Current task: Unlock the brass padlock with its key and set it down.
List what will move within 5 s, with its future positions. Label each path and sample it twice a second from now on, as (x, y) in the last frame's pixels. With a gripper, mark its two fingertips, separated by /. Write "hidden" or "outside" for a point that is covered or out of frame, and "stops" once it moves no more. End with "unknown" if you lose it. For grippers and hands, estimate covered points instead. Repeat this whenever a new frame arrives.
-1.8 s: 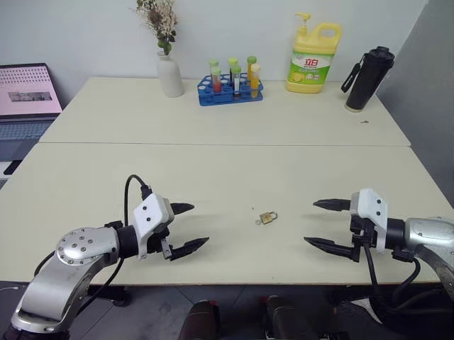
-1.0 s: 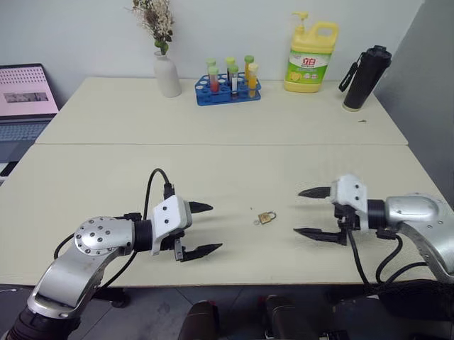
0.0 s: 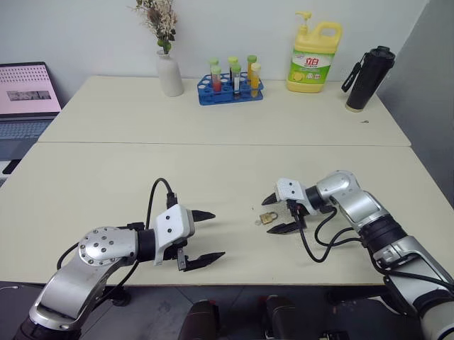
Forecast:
brass padlock: (268, 217) (269, 216) (281, 197) (280, 180) (273, 177) stops
small silver key: (258, 222) (258, 219) (270, 197) (269, 178) (261, 175) (259, 176) (258, 177) (258, 177) hidden hidden hidden
left gripper: (216, 216)/(226, 253) (217, 214)/(226, 251) (227, 182)/(240, 212) (246, 169)/(258, 197) (257, 166)/(265, 186) (260, 172)/(263, 180) (261, 176)/(262, 178) (259, 174)/(261, 183) (256, 164)/(264, 181) (260, 164)/(270, 181) (265, 172)/(271, 181)
right gripper: (261, 205)/(267, 232) (262, 211)/(264, 224) (275, 191)/(275, 201) (275, 173)/(275, 184) (268, 169)/(268, 182) (266, 170)/(265, 182) (264, 170)/(263, 182) stops

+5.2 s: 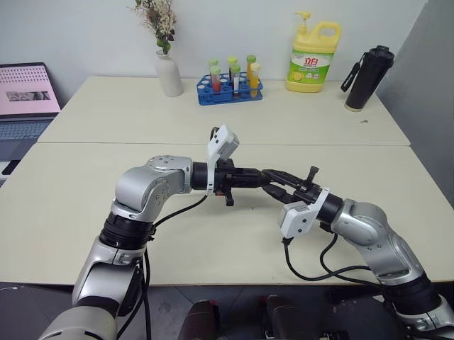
brass padlock: (270, 178) (270, 178) (274, 185) (272, 191) (270, 196) (269, 201) (268, 203) (266, 204) stops
left gripper: (267, 176)/(271, 180) (265, 176)/(269, 181) (268, 183)/(272, 188) (267, 189)/(270, 195) (265, 194)/(268, 200) (264, 199)/(267, 205) (263, 200)/(266, 207) stops
right gripper: (262, 171)/(261, 185) (289, 161)/(275, 198) (275, 193)/(274, 196) (278, 191)/(277, 195) (277, 194)/(276, 198) (275, 198)/(275, 202) (272, 205)/(272, 208) (276, 190)/(276, 193) (273, 197)/(273, 199) (270, 205)/(270, 208) (270, 205)/(270, 208)

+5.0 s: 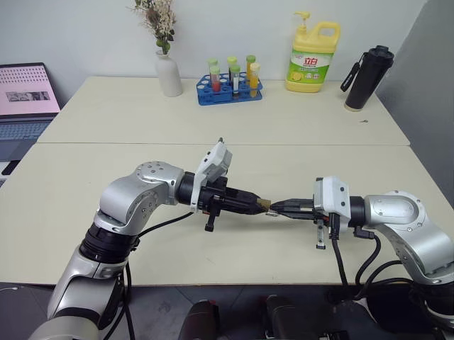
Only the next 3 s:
brass padlock: (267, 208) (267, 208) (265, 213) (263, 218) stops
left gripper: (263, 203)/(266, 210) (264, 203)/(267, 210) (262, 208)/(265, 214) (260, 214)/(263, 219) (261, 216)/(264, 221) (235, 205)/(243, 221) (201, 191)/(211, 222)
right gripper: (270, 205)/(270, 208) (270, 210)/(270, 214) (280, 212)/(278, 230) (293, 213)/(288, 248) (293, 210)/(287, 248) (299, 206)/(291, 242) (306, 200)/(298, 237)

